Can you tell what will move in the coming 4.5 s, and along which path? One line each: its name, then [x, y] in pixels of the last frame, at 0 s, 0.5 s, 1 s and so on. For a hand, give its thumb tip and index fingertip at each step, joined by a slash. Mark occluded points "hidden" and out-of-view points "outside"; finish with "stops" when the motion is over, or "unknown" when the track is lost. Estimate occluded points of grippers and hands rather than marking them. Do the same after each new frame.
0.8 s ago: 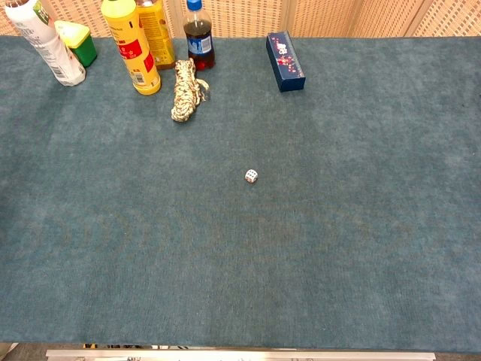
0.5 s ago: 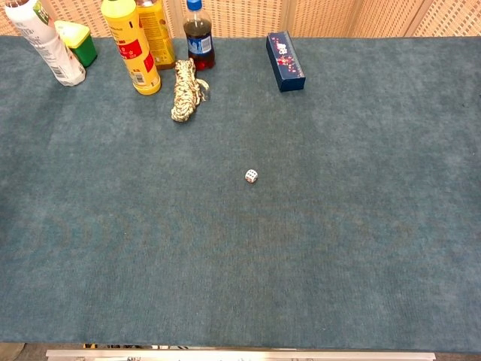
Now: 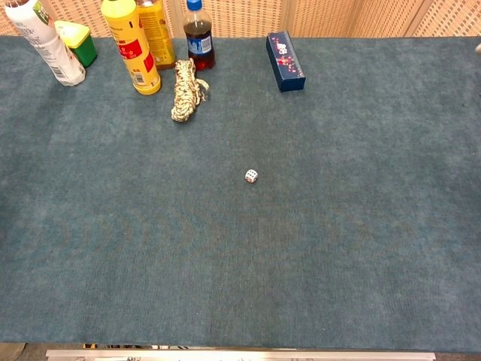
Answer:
small white die: [251, 176] [251, 176] [251, 176] [251, 176] [251, 177] [254, 173] [257, 167] [258, 164] [257, 161] [255, 156]
white five-fingered robot hand: [479, 68]/[476, 50] [398, 100]/[350, 89] [322, 131]/[287, 129] [283, 170]/[256, 171] [271, 181]/[248, 180] [273, 176]/[251, 176] [277, 169]/[254, 169] [281, 168]/[258, 167] [280, 164]/[258, 164] [278, 151]/[256, 150]

